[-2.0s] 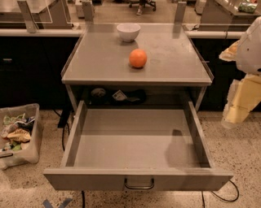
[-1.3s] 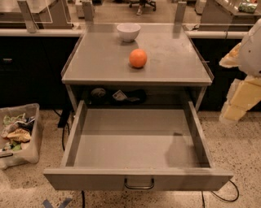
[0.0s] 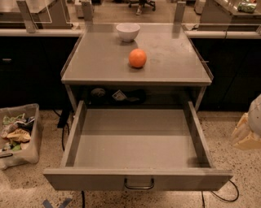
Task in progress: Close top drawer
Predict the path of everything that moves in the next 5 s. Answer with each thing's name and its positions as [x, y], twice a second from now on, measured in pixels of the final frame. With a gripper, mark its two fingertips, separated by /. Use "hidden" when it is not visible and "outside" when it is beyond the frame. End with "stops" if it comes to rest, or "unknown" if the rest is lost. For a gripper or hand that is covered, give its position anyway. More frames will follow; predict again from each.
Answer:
robot gripper with yellow fingers: [232, 138]/[233, 145] [229, 143]/[231, 149] [223, 158]/[225, 162] [215, 166]/[218, 171] [215, 175]/[217, 180] [213, 183]/[215, 188] [212, 187]/[214, 192] [197, 191]/[200, 195] [179, 190]/[182, 195] [167, 189]/[170, 193] [166, 187]/[169, 191]

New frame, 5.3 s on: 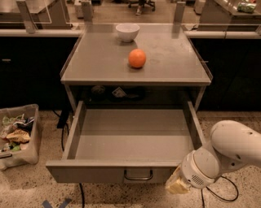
gray drawer with metal handle: [137, 137] [137, 130] [137, 126] [137, 124] [137, 121] [137, 120] [137, 116] [137, 112] [137, 112] [137, 110] [137, 107]
robot gripper with yellow fingers: [166, 185]/[168, 189] [165, 180]/[167, 184] [163, 174]/[166, 177] [162, 167]/[165, 171] [161, 161]/[164, 164] [159, 157]/[161, 160] [158, 152]/[161, 155] [156, 146]/[159, 149] [153, 143]/[156, 146] [154, 140]/[156, 143] [158, 133]/[160, 136]

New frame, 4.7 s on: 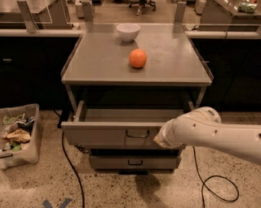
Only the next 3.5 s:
gray drawer with metal handle: [137, 110] [137, 105] [137, 104] [137, 103] [136, 102] [136, 100] [136, 98] [136, 94]
robot gripper with yellow fingers: [154, 139]/[157, 142] [160, 131]/[162, 134] [161, 130]/[163, 133] [159, 130]/[161, 132] [157, 127]/[160, 130] [156, 124]/[158, 127] [155, 120]/[157, 123] [155, 113]/[157, 116]

